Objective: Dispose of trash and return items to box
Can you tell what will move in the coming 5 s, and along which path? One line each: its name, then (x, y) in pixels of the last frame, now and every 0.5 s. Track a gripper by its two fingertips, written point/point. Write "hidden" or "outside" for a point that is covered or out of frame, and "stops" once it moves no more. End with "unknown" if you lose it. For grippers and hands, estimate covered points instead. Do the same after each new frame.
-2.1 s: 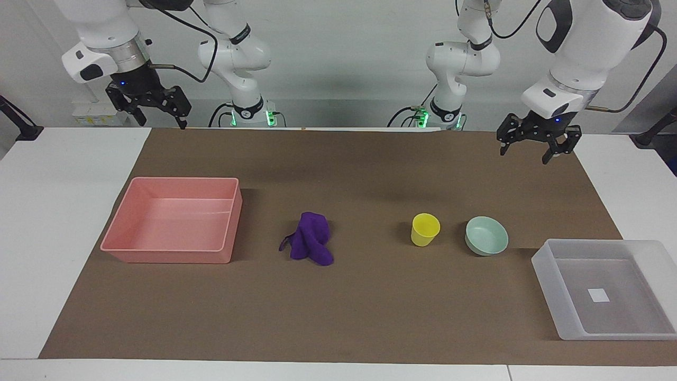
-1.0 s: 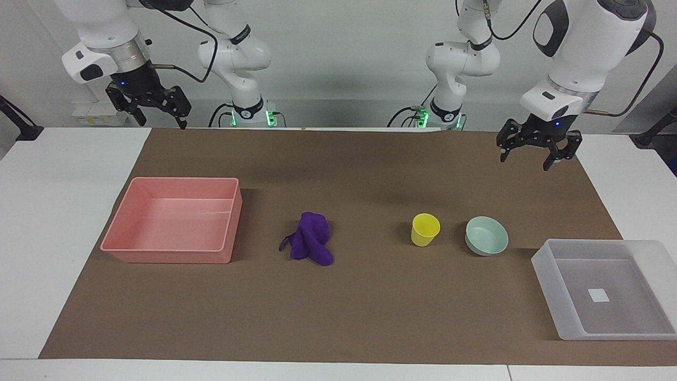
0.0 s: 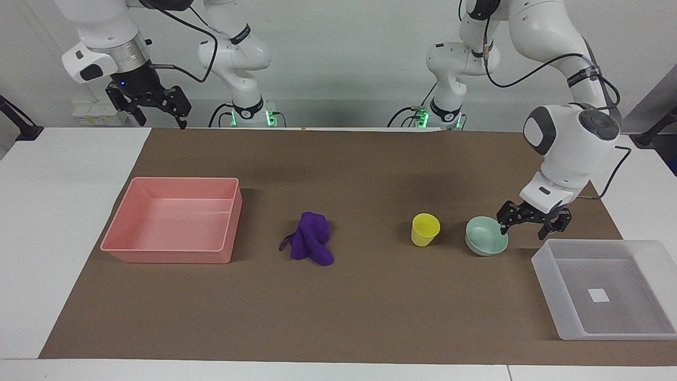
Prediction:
purple cloth: (310, 238) (310, 238) (310, 238) (310, 238) (310, 238) (309, 239) (295, 226) (259, 200) (195, 183) (161, 193) (175, 214)
pale green bowl: (487, 236) (486, 240) (486, 246) (498, 243) (508, 238) (519, 234) (564, 246) (609, 271) (616, 290) (608, 298) (597, 301)
robot's left gripper: (505, 233)/(540, 237) (495, 256)/(527, 259) (499, 254)/(507, 255) (521, 247)/(522, 247) (531, 242)/(532, 242) (539, 234)/(540, 234) (593, 242)/(594, 242) (633, 273)/(634, 273) (634, 285)/(635, 285) (630, 292)/(630, 292) (618, 291)/(622, 290)
robot's right gripper: (144, 123)/(183, 126) (139, 123)/(177, 127) (183, 163)/(221, 164) (263, 215)/(296, 216) (289, 234)/(319, 233) (299, 240)/(315, 240) (297, 225)/(300, 225) (259, 196)/(262, 196) (183, 178)/(186, 178) (141, 192)/(144, 192) (168, 214)/(171, 214)

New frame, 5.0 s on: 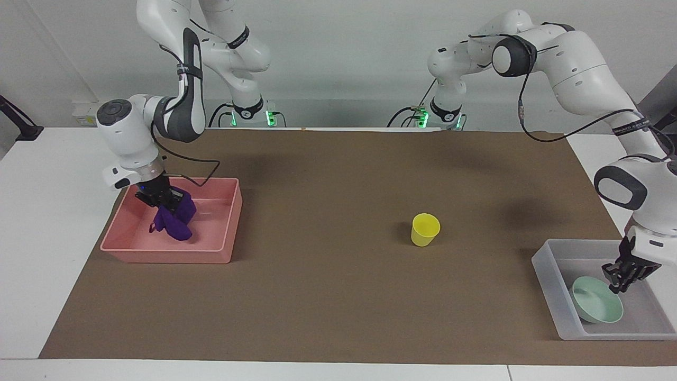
yellow cup: (425, 230) (425, 230) (425, 230) (425, 230) (425, 230) (425, 230) (425, 230) (431, 231) (483, 237) (543, 246) (595, 261)
robot's left gripper: (618, 291)/(622, 290) (613, 286)/(645, 280) (618, 265)/(656, 261) (568, 245)/(609, 247) (489, 237)/(525, 243) (437, 225)/(469, 230) (425, 227)/(448, 230) (440, 234)/(441, 234) (494, 236)/(495, 236) (559, 247)/(560, 247) (615, 257)/(616, 257)
robot's right gripper: (168, 214)/(171, 214) (175, 217)/(187, 218) (152, 207)/(183, 211) (153, 178)/(186, 182) (143, 141)/(180, 146) (134, 123)/(173, 128) (140, 130)/(178, 134) (149, 132)/(187, 135) stops

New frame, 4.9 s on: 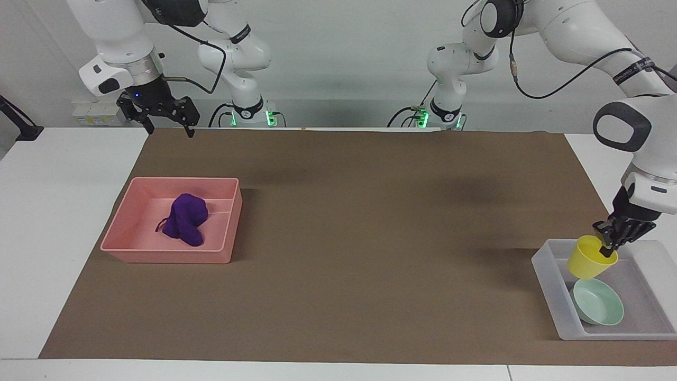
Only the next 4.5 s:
yellow cup: (591, 257) (615, 285) (609, 297) (608, 303) stops
robot's left gripper: (608, 254)/(609, 254) (631, 281)/(632, 281) (624, 292)/(625, 292) (610, 290)/(624, 286) (584, 267)/(620, 266) (531, 217)/(571, 222) (520, 172)/(558, 180) (522, 163)/(560, 169) (520, 154)/(558, 160) (519, 152)/(556, 158)

